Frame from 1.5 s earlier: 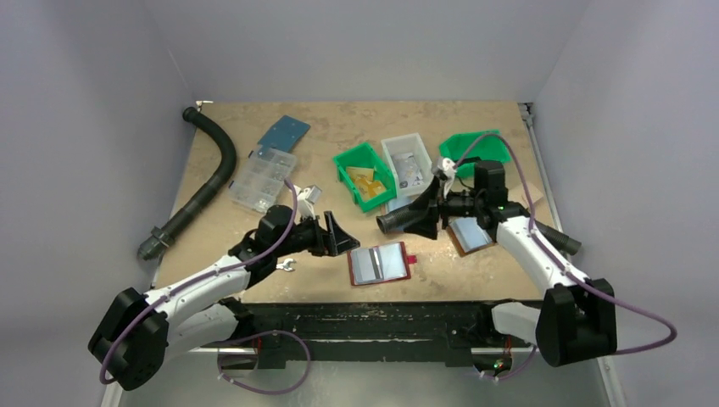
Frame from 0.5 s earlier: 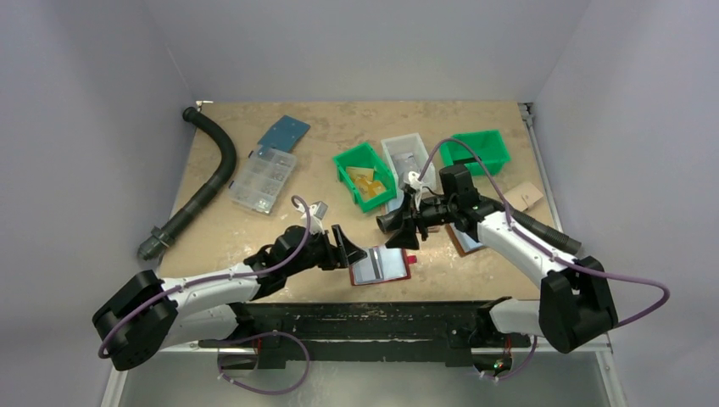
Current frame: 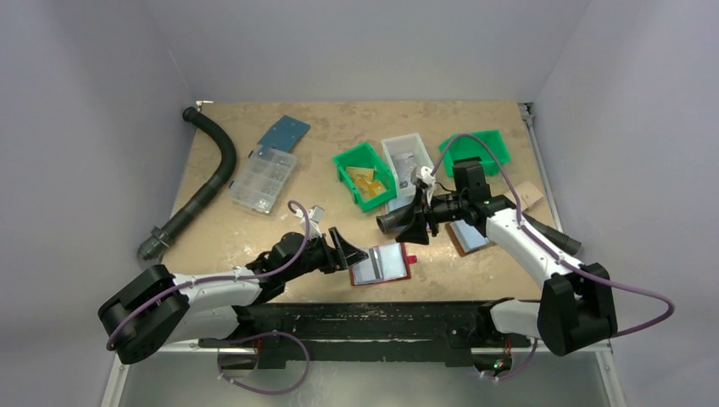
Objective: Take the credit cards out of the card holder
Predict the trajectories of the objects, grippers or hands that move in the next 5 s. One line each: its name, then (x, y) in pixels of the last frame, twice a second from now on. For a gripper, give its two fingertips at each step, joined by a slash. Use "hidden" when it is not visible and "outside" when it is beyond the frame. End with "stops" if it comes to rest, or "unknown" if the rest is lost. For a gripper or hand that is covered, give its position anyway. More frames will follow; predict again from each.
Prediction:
robot's right gripper: (395, 239)/(397, 224) (392, 237)/(393, 231) (387, 252)/(387, 247) (383, 255)/(383, 253) stops

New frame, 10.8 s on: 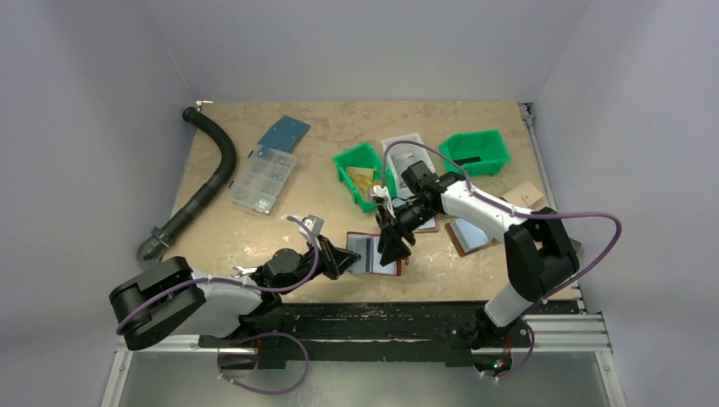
red open card holder: (374, 254) (375, 251) (376, 251) (378, 250) (381, 249) (380, 249) (376, 255) (370, 249) (379, 244) stops
robot's right gripper: (381, 263)/(378, 251) (376, 256)/(376, 248) (376, 256)/(376, 249) (376, 253)/(376, 248) (376, 249)/(376, 246) (375, 246)/(377, 243) (374, 246)/(378, 243) (374, 249)/(376, 246) (375, 247)/(376, 245) (376, 245)/(377, 243) (376, 241)/(377, 241)

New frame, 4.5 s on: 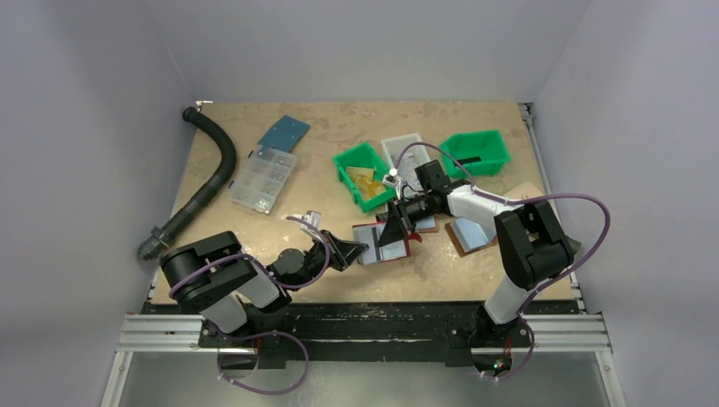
red open card holder: (382, 243) (381, 241) (376, 241) (377, 241) (376, 243) (368, 254) (374, 254) (375, 255) (376, 253) stops
robot's left gripper: (367, 244)/(368, 245) (365, 242)/(367, 243) (362, 240)/(366, 241) (359, 240)/(362, 241) (359, 241)/(359, 241) (353, 252)/(354, 253) (358, 252)/(358, 252) (359, 253)/(359, 254) (362, 251)/(363, 251) (363, 248)/(363, 249) (360, 244)/(363, 245)

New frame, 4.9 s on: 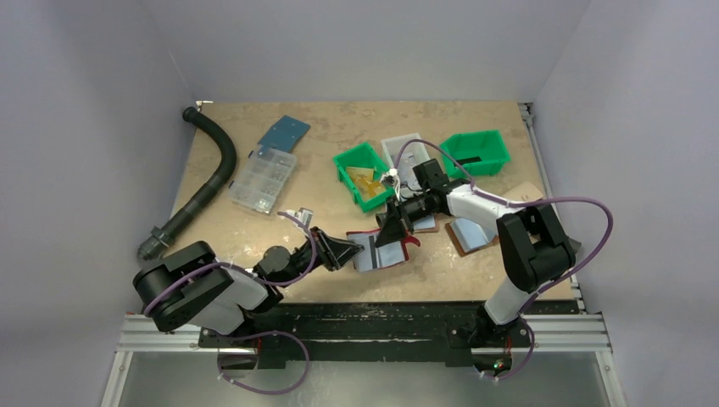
red open card holder: (377, 250) (382, 254) (386, 257) (388, 260) (388, 260) (387, 259) (386, 258) (385, 258) (384, 262) (383, 266) (381, 269)
robot's left gripper: (360, 244)/(363, 246) (340, 234)/(355, 246) (333, 245)/(352, 263) (341, 245)/(358, 267) (354, 247)/(365, 267) (366, 254)/(369, 261) (368, 258)/(370, 263) (362, 259)/(364, 264) (359, 262)/(361, 267) stops
robot's right gripper: (375, 244)/(375, 244) (381, 248)/(381, 248) (387, 253)/(386, 252) (389, 256)/(389, 255) (389, 256)/(389, 256) (389, 256)/(389, 256) (389, 255)/(389, 255) (386, 253)/(386, 252) (387, 251)/(387, 251) (386, 255)/(386, 254) (384, 261)/(383, 253)

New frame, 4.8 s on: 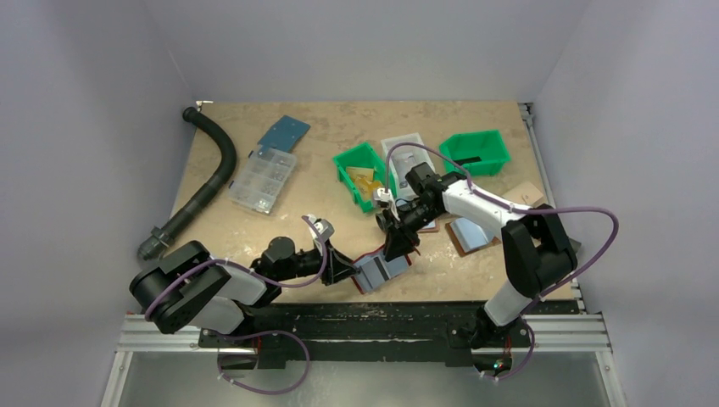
robot's left gripper: (357, 265)/(359, 269) (356, 266)/(358, 269) (357, 266)/(359, 269) (357, 263)/(359, 266) (356, 263)/(358, 266) (353, 262)/(355, 265) (354, 258)/(357, 262) (356, 256)/(359, 260) (358, 253)/(361, 257) (345, 246)/(356, 255) (348, 245)/(358, 252)

